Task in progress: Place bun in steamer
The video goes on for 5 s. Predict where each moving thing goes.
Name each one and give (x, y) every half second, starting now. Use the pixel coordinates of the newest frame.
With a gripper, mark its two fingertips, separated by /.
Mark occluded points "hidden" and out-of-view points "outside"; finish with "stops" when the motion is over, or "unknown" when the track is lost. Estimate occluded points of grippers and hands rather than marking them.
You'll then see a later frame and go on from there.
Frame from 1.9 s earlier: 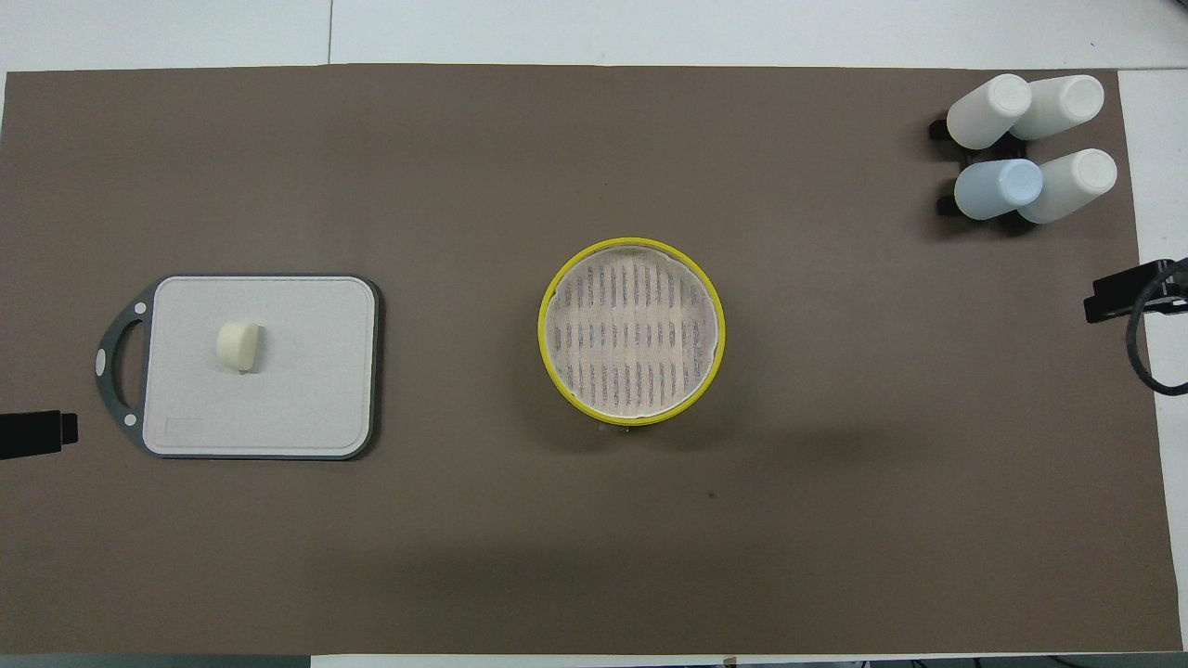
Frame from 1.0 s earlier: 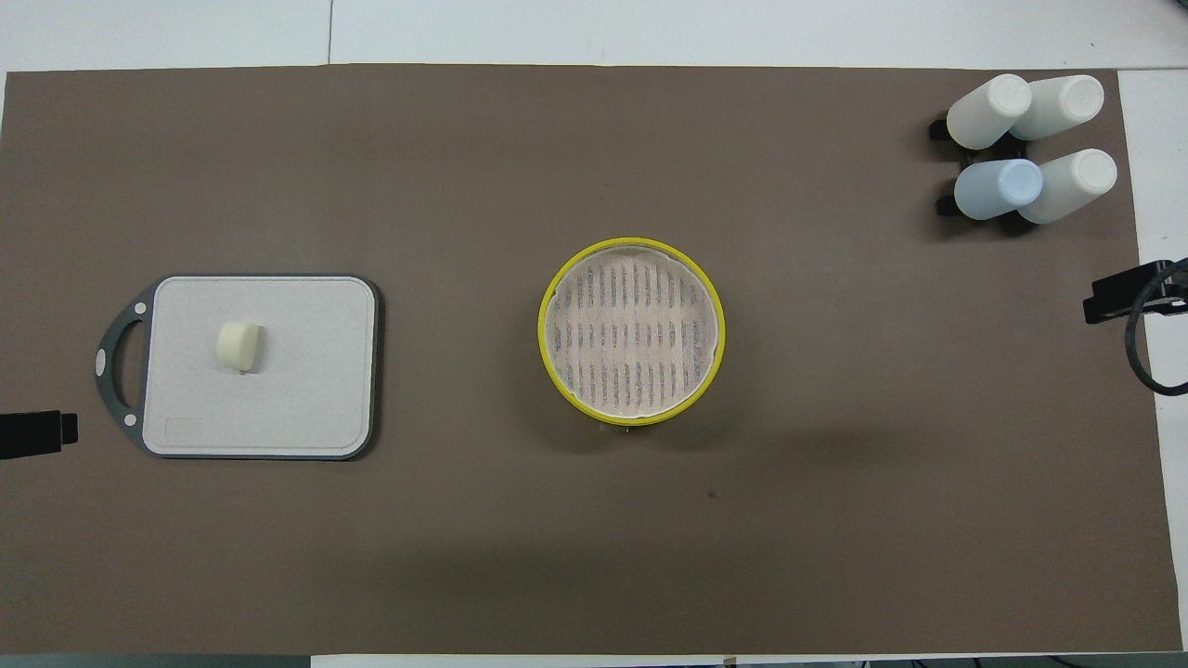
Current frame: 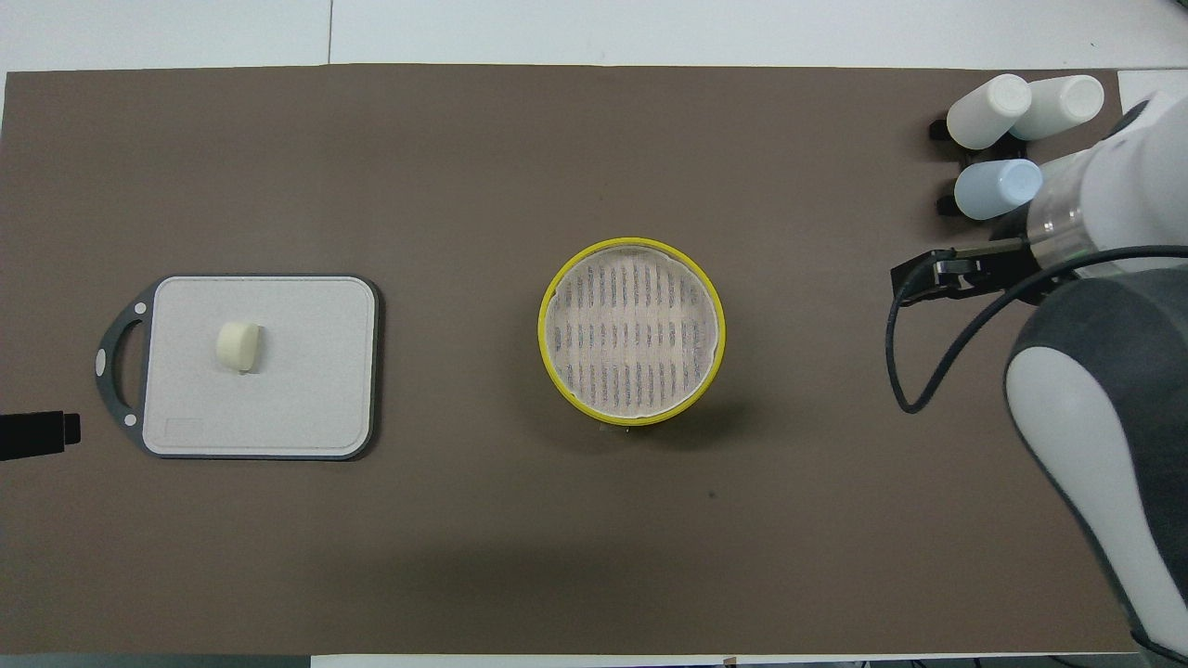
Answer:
small white bun: (238, 345) (238, 345) (238, 345) (238, 345) (238, 345) (238, 345) (238, 345) (238, 343) (245, 323) (375, 301) (562, 317)
translucent yellow-rimmed steamer lid: (631, 330) (631, 330) (631, 330) (631, 330) (631, 330) (631, 330) (633, 329) (643, 325) (715, 279) (894, 210) (990, 180)
robot's left gripper: (59, 428)/outside (38, 449)/outside (125, 394)/(29, 405) (183, 380)/(102, 388) (232, 352)/(161, 351) (252, 347)/(186, 345) (250, 341)/(206, 339) (238, 342)/(222, 341) (233, 315)/(216, 316) (362, 282)/(342, 287) (578, 288)/(559, 297)
robot's right gripper: (997, 286)/(900, 294) (833, 273)/(742, 272) (722, 282)/(637, 274) (644, 303)/(564, 293) (597, 314)/(522, 308) (581, 319)/(515, 313) (548, 313)/(541, 313) (549, 315)/(543, 314) (601, 266)/(594, 265) (841, 170)/(833, 170) (914, 156)/(906, 156)

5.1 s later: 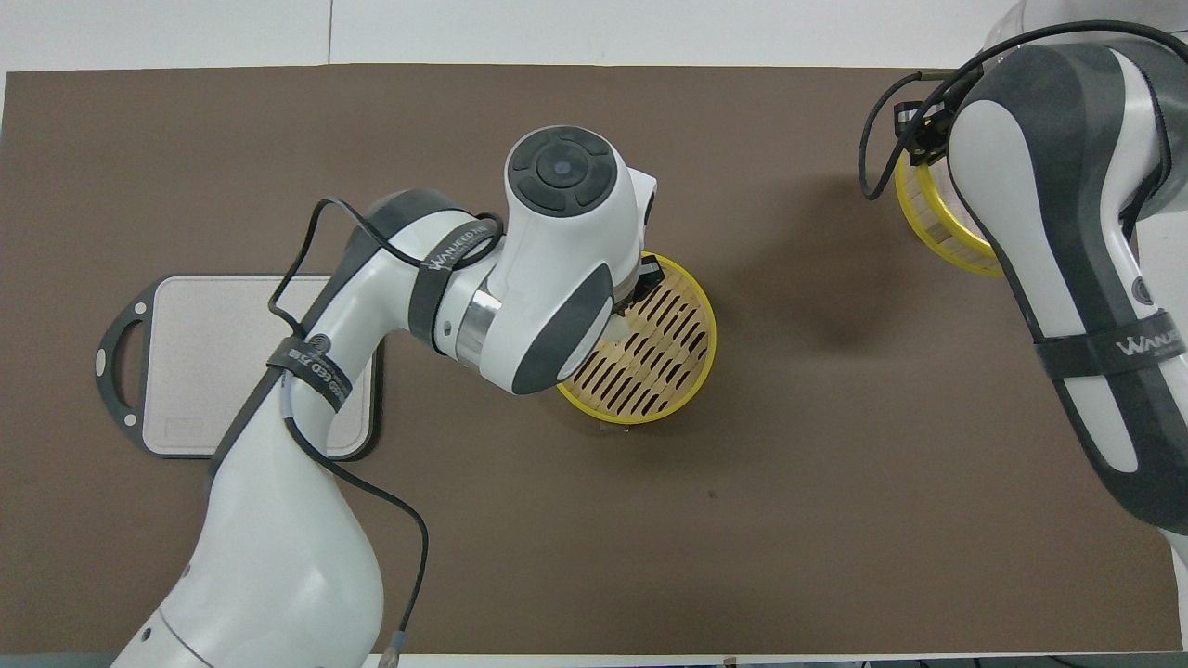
small white bun: (611, 325) (627, 336) hidden (631, 347) (631, 347) hidden hidden hidden hidden hidden hidden
translucent yellow-rimmed steamer lid: (1002, 176) (999, 185) (1000, 193) (959, 203) (787, 263) (680, 313) (644, 325) (638, 327) (634, 327) stops
robot's left gripper: (617, 306)/(599, 315) (633, 318)/(614, 326) (649, 336)/(610, 351) (588, 286)/(522, 320) (352, 219)/(277, 263) (167, 241)/(85, 275) (131, 285)/(38, 303) (133, 324)/(41, 337) stops
robot's right gripper: (921, 156)/(913, 157) (919, 165)/(912, 165) (919, 172)/(912, 172) (896, 168)/(890, 168) (697, 227)/(690, 226) (590, 281)/(584, 279) (560, 299)/(554, 298) (551, 301)/(545, 300) (548, 301)/(542, 299) (547, 301)/(541, 300) (537, 312)/(531, 311)

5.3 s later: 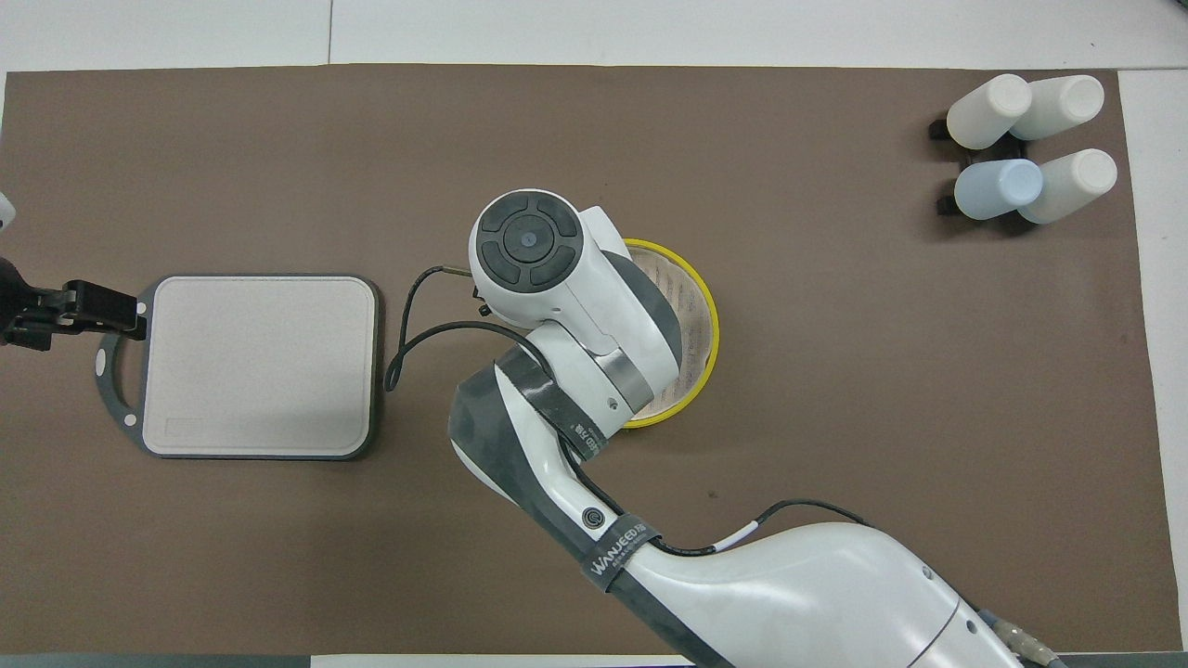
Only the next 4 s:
robot's right gripper: (540, 310)/(534, 309) (543, 306)/(537, 305) (549, 302)/(543, 300) (564, 305)/(529, 295) (722, 216)/(642, 204) (978, 175)/(892, 183) (1096, 243)/(1004, 246) (1129, 280)/(1036, 283) (1149, 271)/(1052, 274)

